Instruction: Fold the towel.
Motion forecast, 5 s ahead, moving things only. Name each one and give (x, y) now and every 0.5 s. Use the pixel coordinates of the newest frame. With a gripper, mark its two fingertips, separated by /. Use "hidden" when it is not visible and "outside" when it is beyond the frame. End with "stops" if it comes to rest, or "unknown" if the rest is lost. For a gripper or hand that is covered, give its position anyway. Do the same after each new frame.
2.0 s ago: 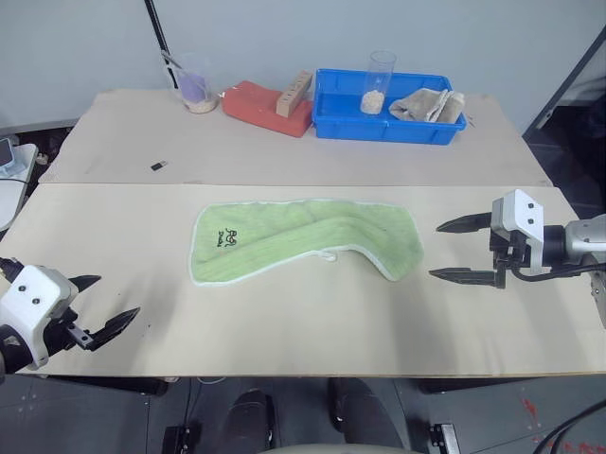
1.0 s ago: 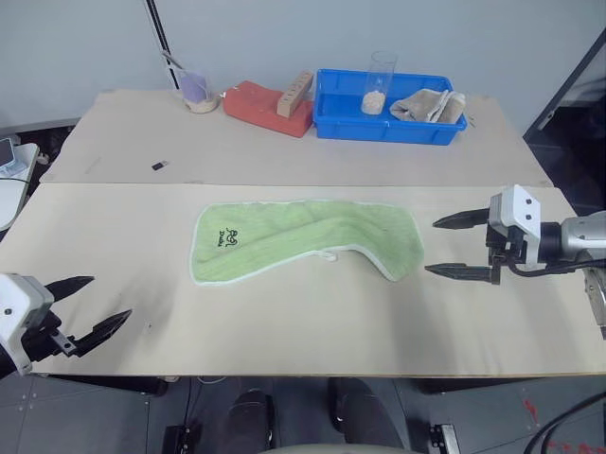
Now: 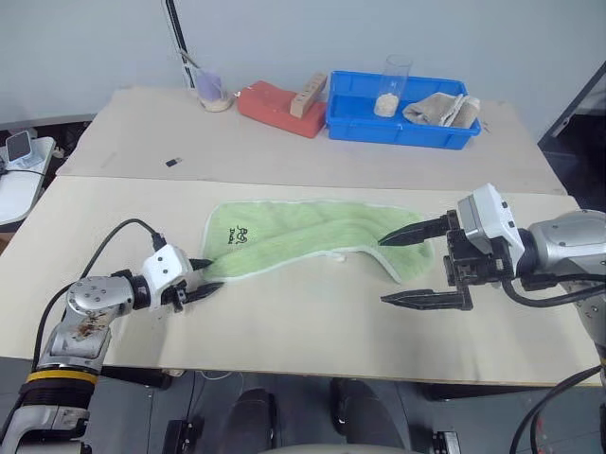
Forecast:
light green towel: (314, 236) (314, 234) (314, 234) (314, 236) (314, 225) (321, 154) (309, 244) (308, 264) (313, 258) stops
left gripper: (213, 262)/(224, 283) (208, 258)/(216, 269) (205, 253)/(211, 258) (203, 258)/(208, 262) (186, 234)/(190, 239) (178, 124)/(182, 128) (186, 266)/(190, 270) (186, 274)/(190, 278) (195, 243)/(200, 247) (166, 192)/(191, 212) (173, 227)/(196, 255)
right gripper: (378, 242)/(380, 298) (396, 253)/(392, 301) (402, 263)/(394, 299) (407, 263)/(400, 280) (440, 229)/(435, 235) (454, 101)/(450, 107) (435, 268)/(430, 274) (433, 279)/(428, 285) (422, 239)/(417, 245) (444, 201)/(421, 224) (416, 227)/(403, 265)

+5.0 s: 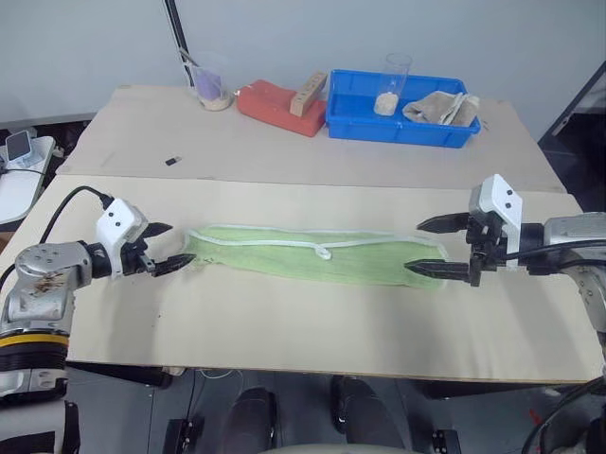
light green towel: (317, 256) (317, 256) (316, 256) (312, 251) (311, 251) (309, 251) (307, 251) (331, 252) (318, 252) (315, 253) (312, 254)
left gripper: (173, 227)/(196, 255) (180, 219)/(202, 250) (193, 208)/(215, 240) (186, 206)/(209, 236) (202, 219)/(219, 255) (251, 237)/(257, 283) (276, 244)/(278, 294) (275, 241)/(280, 289) (278, 234)/(287, 282) (244, 242)/(264, 271) (210, 250)/(240, 261)
right gripper: (416, 227)/(403, 265) (386, 223)/(380, 269) (387, 224)/(379, 269) (407, 230)/(394, 271) (429, 248)/(406, 273) (443, 270)/(418, 274) (420, 270)/(416, 270) (464, 258)/(459, 260) (389, 227)/(384, 230) (362, 226)/(353, 240) (334, 225)/(322, 250)

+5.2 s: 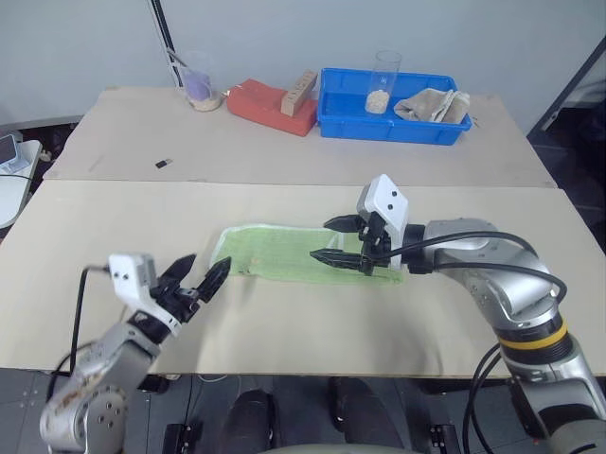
light green towel: (311, 254) (311, 254) (319, 254) (331, 252) (343, 251) (352, 250) (357, 243) (362, 237) (386, 211) (395, 213) (395, 213)
left gripper: (196, 253)/(231, 256) (236, 253)/(241, 252) (244, 247)/(249, 247) (276, 239)/(283, 255) (315, 231)/(324, 265) (325, 232)/(330, 281) (295, 227)/(300, 282) (266, 223)/(271, 282) (257, 215)/(263, 274) (225, 222)/(240, 270) (176, 236)/(202, 274)
right gripper: (323, 225)/(310, 253) (324, 224)/(319, 259) (351, 220)/(345, 254) (379, 218)/(366, 250) (406, 215)/(385, 247) (418, 212)/(389, 239) (404, 215)/(385, 231) (390, 217)/(381, 222) (413, 198)/(408, 198) (430, 193)/(417, 208) (447, 183)/(420, 218)

